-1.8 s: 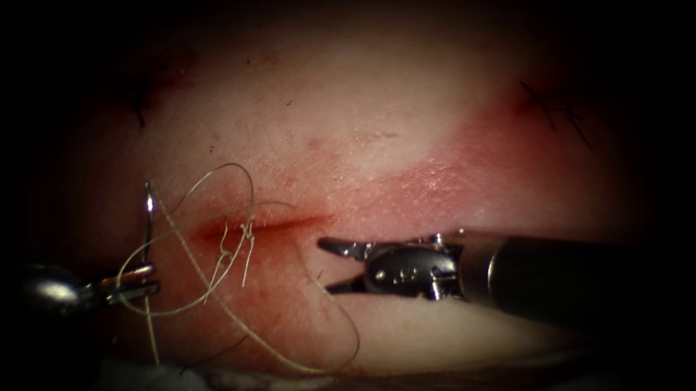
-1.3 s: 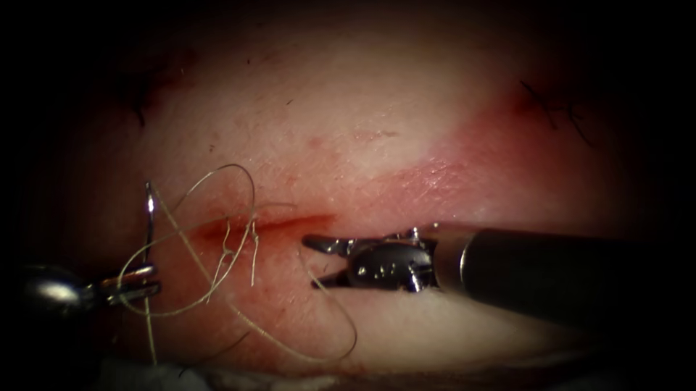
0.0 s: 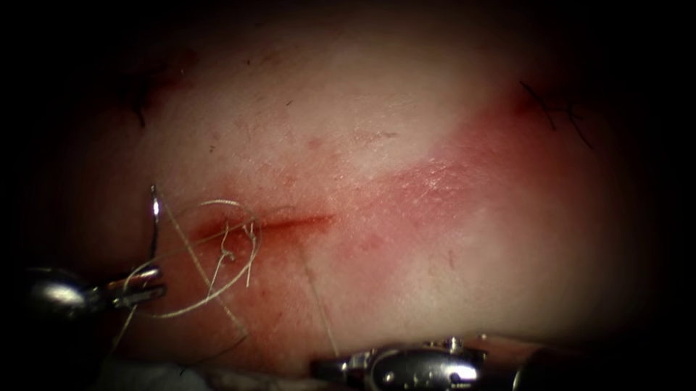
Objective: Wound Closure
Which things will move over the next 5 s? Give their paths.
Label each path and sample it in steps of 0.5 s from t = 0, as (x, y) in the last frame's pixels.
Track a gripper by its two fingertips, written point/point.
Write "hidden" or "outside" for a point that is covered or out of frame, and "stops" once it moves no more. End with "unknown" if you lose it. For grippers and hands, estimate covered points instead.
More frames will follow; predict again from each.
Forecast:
curved suture needle: (154, 227) (155, 227) (155, 226) (155, 232) (165, 265) (174, 299) (177, 291) (176, 292) (172, 290) (169, 281) (161, 258)
pale suture thread: (229, 293) (231, 293) (271, 278) (275, 275) (282, 287) (289, 299) (284, 300) (272, 302) (271, 309) (288, 325) (328, 303)
left gripper: (159, 273)/(165, 291) (161, 270)/(166, 288) (159, 269)/(166, 287) (159, 275)/(165, 294) (168, 310)/(173, 328) (177, 345)/(182, 363) (183, 336)/(187, 353) (182, 336)/(186, 353) (177, 335)/(181, 352) (173, 326)/(178, 342) (166, 301)/(171, 318)
right gripper: (311, 367)/(312, 373) outside (430, 268)/(425, 331) (437, 231)/(429, 295) (395, 209)/(396, 265) (353, 187)/(364, 236) (321, 226)/(335, 270) (283, 245)/(296, 281) (296, 301)/(298, 307) (349, 381)/(350, 387) (449, 330)/(449, 367)

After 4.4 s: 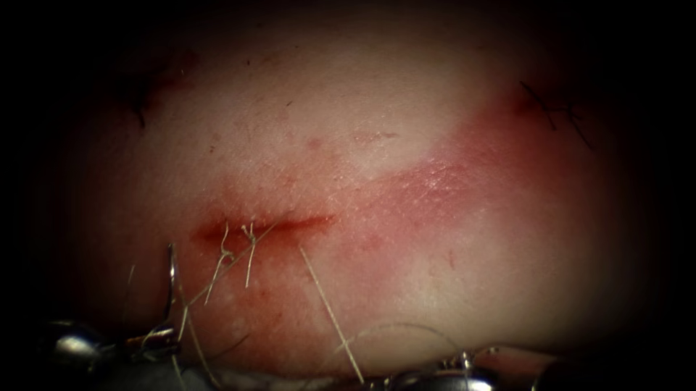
curved suture needle: (171, 286) (163, 262) (154, 239) (148, 221) (149, 222) stops
pale suture thread: (280, 329) (320, 307) (361, 285) (394, 261) (397, 231) (400, 201) (403, 176) (403, 163) (402, 161) (402, 171) (402, 180)
left gripper: (174, 331)/(179, 346) (167, 306)/(172, 323) (160, 282)/(165, 299) (154, 262)/(159, 280) stops
right gripper: (329, 390)/(331, 390) (429, 340)/(429, 371) (529, 289)/(528, 351) (589, 250)/(587, 334) (491, 257)/(490, 334) (392, 264)/(393, 334) (328, 256)/(330, 318) (310, 230)/(311, 285) (301, 244)/(300, 286) (317, 306)/(316, 330) (333, 368)/(333, 375)

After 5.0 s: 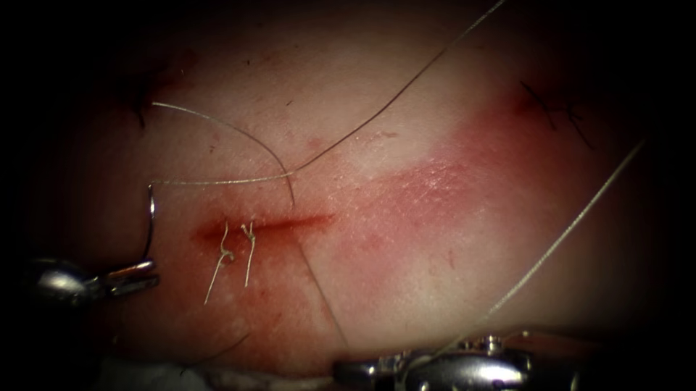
curved suture needle: (151, 226) (206, 222) (261, 218) (315, 214) (395, 98) (424, 56) (422, 58) (417, 63) (411, 70) (408, 74) (406, 79)
pale suture thread: (402, 180) (410, 189) (418, 198) (425, 207) (350, 267) (311, 290) (346, 294) (415, 283) (449, 226) (445, 194) (435, 169)
left gripper: (154, 265)/(159, 281) (211, 264)/(215, 282) (268, 264)/(272, 282) (325, 263)/(328, 282) (403, 116)/(408, 142) (356, 56)/(372, 126) (235, 147)/(255, 261) (239, 301)/(246, 377) (304, 321)/(317, 390) (338, 339)/(348, 384) (365, 364)/(369, 375)
right gripper: (333, 368)/(333, 375) outside outside outside outside outside (431, 351)/(419, 390) (436, 307)/(417, 368) (428, 290)/(410, 358) (422, 287)/(403, 355) (418, 285)/(397, 353)

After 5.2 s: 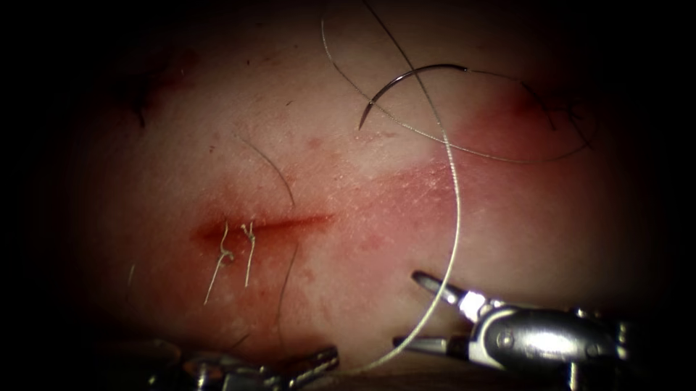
pale suture thread: (425, 168) (409, 143) (386, 121) (375, 123) (374, 132) (373, 139) (371, 147) (375, 150) (374, 147) stops
left gripper: (336, 351)/(339, 363) (310, 291)/(312, 304) (278, 207)/(281, 220) (269, 172)/(270, 184) (263, 196)/(264, 207) (260, 217)/(260, 227) (250, 257)/(251, 273) (253, 249)/(258, 291) (245, 226)/(248, 255) (238, 204)/(239, 218) (238, 188)/(239, 198)
right gripper: (413, 275)/(393, 342) (265, 190)/(253, 248) (215, 205)/(206, 258) (210, 230)/(204, 286) (235, 217)/(223, 272) (256, 203)/(236, 258) (254, 191)/(235, 245) (228, 202)/(212, 254) (226, 205)/(209, 257) (224, 209)/(207, 260) (217, 221)/(200, 274)

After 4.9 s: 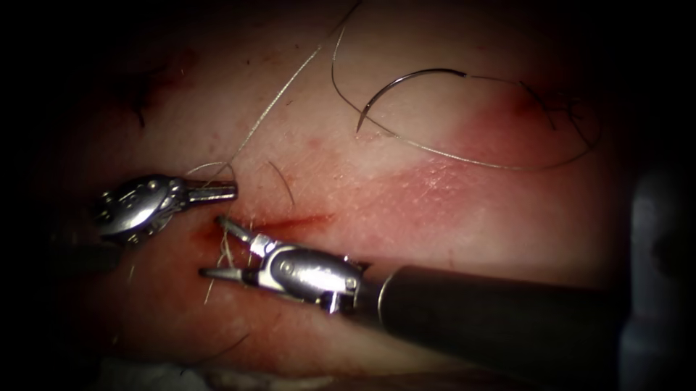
pale suture thread: (374, 141) (377, 146) (371, 156) (381, 166) (394, 160) (397, 146) (400, 145) (396, 146) (385, 154) stops
left gripper: (236, 186)/(237, 195) (245, 199)/(244, 209) (234, 272)/(232, 283) (276, 321)/(273, 334) (323, 293)/(320, 306) (333, 220)/(331, 236) (331, 200)/(328, 213) (320, 206)/(316, 217) (278, 235)/(276, 243) (269, 248)/(268, 256) (273, 251)/(272, 260)
right gripper: (216, 219)/(199, 272) (219, 229)/(205, 283) (239, 201)/(224, 255) (230, 195)/(214, 248) (227, 212)/(214, 263) (231, 229)/(211, 277) (238, 240)/(224, 291) (244, 247)/(231, 302) (256, 239)/(242, 295) (275, 211)/(258, 265) (297, 185)/(273, 235)

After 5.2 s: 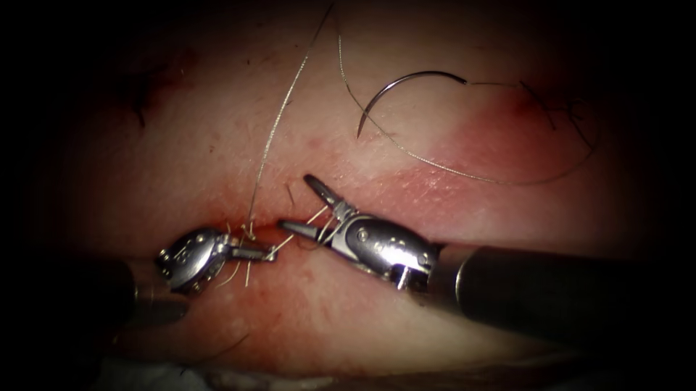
pale suture thread: (383, 152) (381, 150) (377, 146) (368, 135) (362, 127) (357, 121) (353, 118) (353, 120) (356, 125) (358, 133) (336, 137)
left gripper: (275, 251)/(274, 260) (275, 249)/(274, 260) (275, 232)/(273, 243) (271, 191)/(269, 202) (276, 122)/(276, 129) (284, 46)/(285, 48) (289, 0)/(290, 0) outside outside (243, 19)/(247, 22) (210, 116)/(212, 135)
right gripper: (306, 176)/(278, 224) (299, 170)/(267, 212) (292, 174)/(266, 206) (280, 196)/(272, 207) (281, 231)/(275, 238) (285, 269)/(279, 277) (286, 297)/(279, 304) (282, 307)/(275, 315) (295, 316)/(281, 338) (308, 298)/(281, 348) (213, 179)/(202, 232)

